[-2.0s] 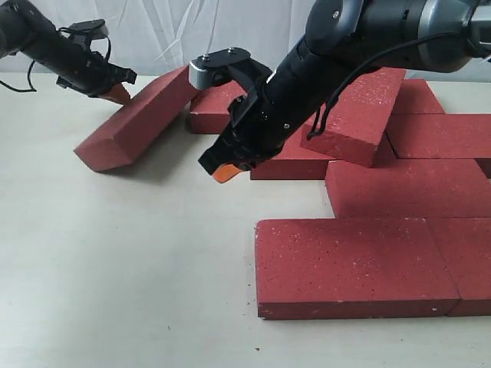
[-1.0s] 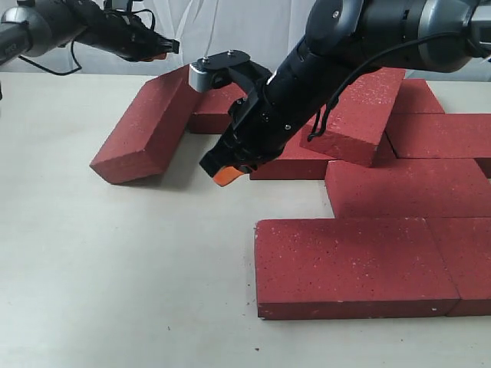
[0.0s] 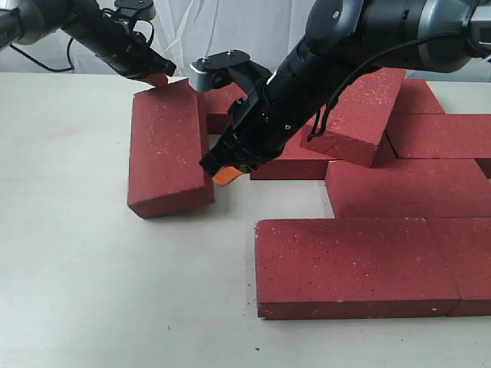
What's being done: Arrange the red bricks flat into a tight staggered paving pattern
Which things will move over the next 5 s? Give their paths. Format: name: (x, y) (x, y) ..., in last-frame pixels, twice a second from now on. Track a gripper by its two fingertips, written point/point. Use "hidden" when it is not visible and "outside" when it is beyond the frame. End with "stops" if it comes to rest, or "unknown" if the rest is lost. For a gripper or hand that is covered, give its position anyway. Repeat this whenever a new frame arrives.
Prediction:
red brick: (170, 146) (169, 159) (169, 162) (177, 175) (182, 181) (182, 181) (183, 179) (171, 179) (173, 185) (174, 186) (177, 191)
robot's left gripper: (165, 84)/(165, 84) (122, 72)/(122, 72) (147, 83)/(147, 83) (148, 115)/(148, 115) (105, 111)/(105, 111) (131, 97)/(131, 97) (151, 126)/(151, 126) (104, 158)/(104, 158) (91, 155)/(91, 155) (110, 162)/(111, 162) (115, 183)/(115, 183)
robot's right gripper: (216, 178)/(216, 178) (208, 210)/(208, 210) (185, 263)/(185, 263) (216, 232)/(216, 232) (252, 185)/(252, 185) (217, 231)/(217, 231) (217, 241)/(217, 241) (246, 204)/(246, 204) (271, 174)/(271, 174) (268, 191)/(268, 191) (265, 202)/(265, 202)

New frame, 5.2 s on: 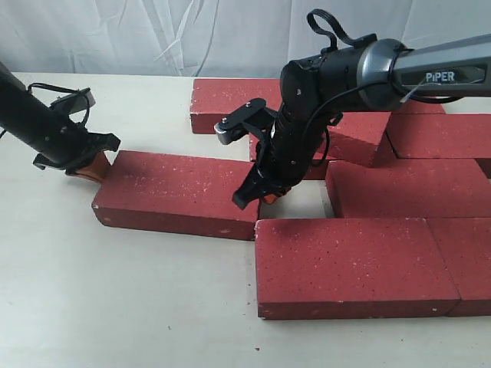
red brick: (179, 194) (180, 194) (193, 201) (197, 202) (197, 202) (206, 202) (234, 201) (256, 199) (259, 199) (257, 199) (255, 199)
robot's left gripper: (116, 184)/(117, 184) (114, 185)/(114, 185) (116, 198)/(116, 198) (117, 191)/(117, 191) (120, 188)/(121, 188) (129, 195)/(129, 195) (160, 195)/(161, 195) (179, 196)/(179, 196) (183, 197)/(183, 197) (162, 194)/(162, 194) (142, 164)/(143, 164)
robot's right gripper: (265, 200)/(265, 200) (263, 196)/(263, 196) (282, 200)/(282, 200) (317, 158)/(317, 158) (390, 175)/(390, 175) (354, 156)/(354, 156) (345, 153)/(345, 153) (344, 153)/(344, 153) (344, 153)/(344, 153) (344, 153)/(344, 153) (354, 142)/(354, 142)

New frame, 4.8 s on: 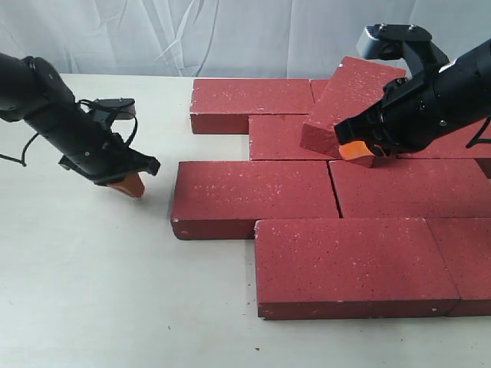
red brick: (354, 111) (354, 111) (354, 111) (354, 112) (350, 108) (320, 104) (219, 129) (125, 174) (125, 182) (125, 182) (124, 171)
robot's left gripper: (141, 193)/(141, 193) (178, 109)/(178, 109) (265, 111)/(266, 111) (307, 115)/(308, 115) (313, 117)/(313, 117) (295, 84)/(295, 84) (130, 105)/(131, 105) (7, 137)/(7, 137) (18, 167)/(19, 167) (19, 146)/(20, 146) (17, 146)/(18, 146)
robot's right gripper: (344, 152)/(344, 152) (428, 85)/(428, 85) (422, 112)/(422, 112) (403, 130)/(403, 130) (386, 129)/(386, 129) (372, 110)/(372, 110) (221, 140)/(221, 140) (161, 174)/(161, 174) (146, 234)/(146, 234) (113, 216)/(113, 216) (92, 191)/(92, 191)

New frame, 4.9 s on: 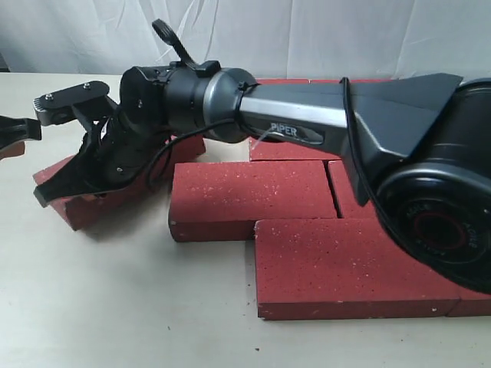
red brick: (123, 171) (128, 170) (130, 169) (129, 167) (115, 167) (89, 185) (87, 183) (87, 175) (87, 166) (91, 158) (100, 149)
robot's left gripper: (19, 145)/(20, 145) (28, 171)/(29, 171) (99, 210)/(99, 211) (100, 212)/(100, 212) (66, 182)/(66, 182) outside outside outside (7, 176)/(7, 176) (24, 143)/(24, 143) (35, 136)/(35, 136)
robot's right gripper: (87, 192)/(87, 192) (181, 145)/(181, 145) (227, 108)/(227, 108) (214, 128)/(214, 128) (193, 150)/(193, 150) (176, 164)/(176, 164) (168, 146)/(168, 146) (166, 153)/(166, 153) (165, 148)/(165, 148) (170, 160)/(170, 160) (175, 146)/(175, 146)

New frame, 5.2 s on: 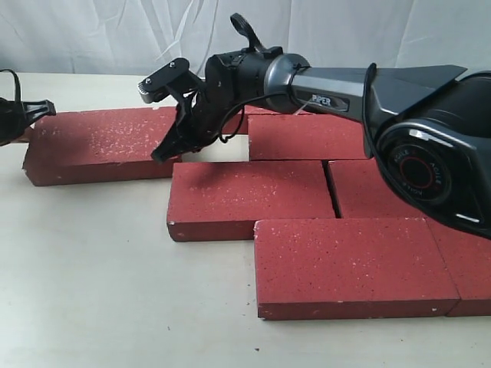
red brick: (104, 146) (115, 150) (122, 152) (126, 152) (126, 152) (130, 151) (142, 150) (156, 149) (170, 149) (176, 148) (176, 149)
robot's left gripper: (37, 136)/(37, 136) (48, 139)/(49, 139) (54, 139)/(54, 139) (53, 142)/(53, 142) (54, 145)/(54, 145) (58, 146)/(59, 146) (78, 138)/(78, 138) (94, 136)/(95, 136) (109, 135)/(110, 135) (111, 135)/(111, 135) (85, 135)/(85, 135)
robot's right gripper: (177, 148)/(177, 148) (190, 153)/(190, 153) (201, 152)/(201, 152) (230, 139)/(230, 139) (270, 122)/(270, 122) (304, 154)/(304, 154) (301, 162)/(301, 162) stops

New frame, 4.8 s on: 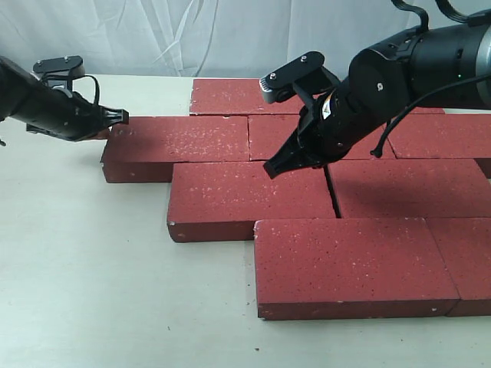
robot's left gripper: (106, 134)/(106, 134) (57, 114)/(57, 114) (119, 178)/(120, 178) (165, 207)/(165, 207) (176, 209)/(176, 209) (173, 212)/(173, 212) (165, 208)/(165, 208) (141, 191)/(142, 191) (44, 162)/(44, 162) (7, 76)/(7, 77) outside
robot's right gripper: (299, 160)/(299, 160) (324, 165)/(324, 165) (414, 168)/(414, 168) (407, 161)/(407, 161) (406, 159)/(406, 159) (405, 159)/(405, 159) (404, 158)/(404, 158) (381, 150)/(381, 150) (457, 142)/(457, 142) outside outside

